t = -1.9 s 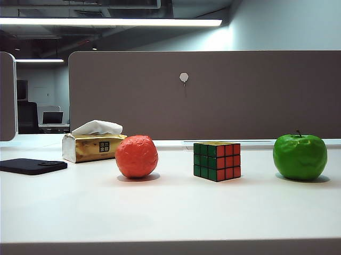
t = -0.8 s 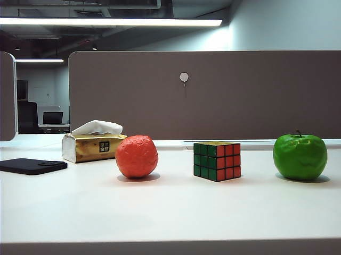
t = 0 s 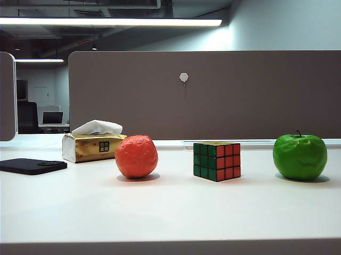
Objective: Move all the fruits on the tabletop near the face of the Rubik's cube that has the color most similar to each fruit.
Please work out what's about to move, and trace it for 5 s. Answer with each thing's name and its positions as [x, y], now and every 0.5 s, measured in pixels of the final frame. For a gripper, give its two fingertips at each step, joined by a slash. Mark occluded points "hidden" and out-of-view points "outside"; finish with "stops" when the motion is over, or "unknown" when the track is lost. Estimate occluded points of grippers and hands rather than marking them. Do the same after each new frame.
green apple: [300, 157] [300, 157] [300, 157] [300, 157] [300, 157] [300, 157] [300, 157] [300, 157] [276, 159] [273, 159] [273, 159]
robot's left gripper: outside outside outside [32, 45]/[32, 45] [75, 10]/[75, 10] [101, 45]/[101, 45] [110, 44]/[110, 44] [109, 45]/[109, 45] [108, 48]/[108, 48] [106, 58]/[106, 58] [105, 59]/[105, 59]
robot's right gripper: outside outside outside outside outside [325, 89]/[325, 89] [312, 120]/[312, 120] [301, 129]/[301, 129] [300, 148]/[300, 148] [284, 140]/[284, 140] [267, 148]/[267, 148]

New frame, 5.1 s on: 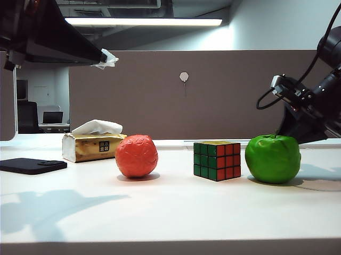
green apple: [273, 159] [249, 163] [217, 167] [217, 167] [211, 165] [207, 164] [199, 163] [191, 160] stops
robot's left gripper: [105, 59]/[105, 59] [105, 60]/[105, 60] [105, 60]/[105, 60] [103, 64]/[103, 64] [103, 65]/[103, 65] [103, 65]/[103, 65] [103, 66]/[103, 66] [102, 68]/[102, 68] [101, 69]/[101, 69] [93, 73]/[93, 73] [122, 92]/[122, 92]
robot's right gripper: [267, 149]/[267, 149] [265, 165]/[265, 165] [248, 176]/[248, 176] [245, 157]/[245, 157] [230, 161]/[230, 161] [230, 164]/[230, 164] [207, 165]/[207, 165] [195, 178]/[195, 178] [185, 176]/[185, 176] [179, 165]/[179, 165] [218, 52]/[218, 52]

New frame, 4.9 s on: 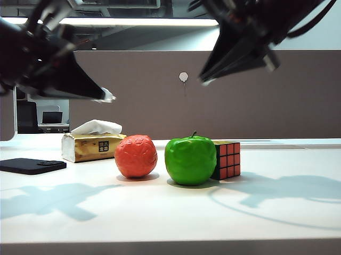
wrinkled red-orange fruit: [136, 157] [136, 157] [136, 157] [136, 157] [136, 157] [136, 157] [136, 157] [138, 159] [140, 161] stops
robot's left gripper: [105, 96]/[105, 96] [135, 94]/[135, 94] [109, 95]/[109, 95] [103, 95]/[103, 95] [129, 113]/[129, 113] [139, 104]/[139, 104] [140, 133]/[140, 133] [136, 149]/[136, 149] [135, 153]/[135, 153] stops
robot's right gripper: [196, 77]/[196, 77] [231, 54]/[231, 54] [235, 59]/[235, 59] [230, 54]/[230, 54] [232, 57]/[232, 57] [231, 56]/[231, 56] [236, 62]/[236, 62] [236, 62]/[236, 62] [236, 62]/[236, 62] [247, 70]/[247, 70] [260, 68]/[260, 68]

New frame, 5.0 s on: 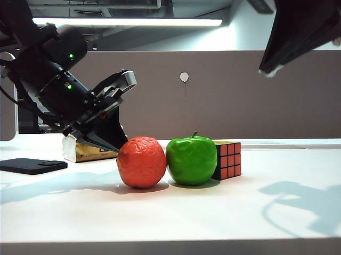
wrinkled red-orange fruit: [141, 163] [141, 163] [143, 164] [149, 167] [153, 170] [156, 172] [158, 173] [158, 173] [157, 172] [164, 173] [177, 173]
robot's left gripper: [133, 155]/[133, 155] [132, 155]/[132, 155] [132, 158]/[132, 158] [143, 161]/[143, 161] [151, 164]/[151, 164] [153, 166]/[153, 166] [157, 166]/[157, 166] [138, 165]/[138, 165] [109, 157]/[109, 157] [124, 161]/[124, 161] [133, 163]/[133, 163]
robot's right gripper: [260, 68]/[260, 68] outside outside outside outside outside outside outside outside outside outside

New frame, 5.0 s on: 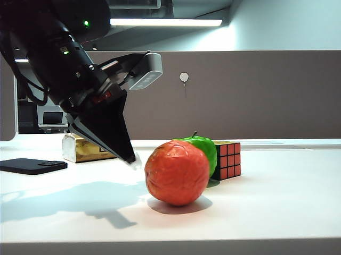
wrinkled red-orange fruit: [177, 173] [178, 173] [185, 174] [184, 177] [185, 177] [188, 174] [192, 171] [210, 171] [216, 170] [225, 168] [229, 167]
robot's left gripper: [133, 163]/[133, 163] [138, 164]/[138, 164] [146, 163]/[146, 163] [135, 175]/[135, 175] [132, 180]/[132, 180] [163, 170]/[163, 170] [178, 154]/[178, 154] [179, 183]/[179, 183] [190, 177]/[190, 177] [207, 155]/[207, 155] [215, 152]/[215, 152]

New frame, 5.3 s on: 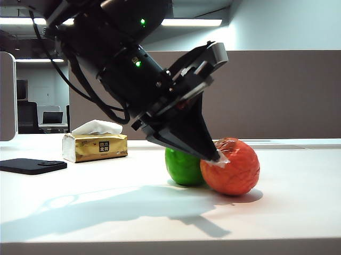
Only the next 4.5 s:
wrinkled red-orange fruit: [230, 167] [242, 165] [252, 164] [246, 164] stops
robot's left gripper: [220, 162]/[220, 162] [225, 160]/[225, 160] [233, 161]/[233, 161] [245, 160]/[245, 160] [255, 155]/[255, 155] [276, 162]/[276, 162] [275, 163]/[275, 163] [269, 145]/[269, 145] [209, 46]/[209, 46] [175, 21]/[175, 21]

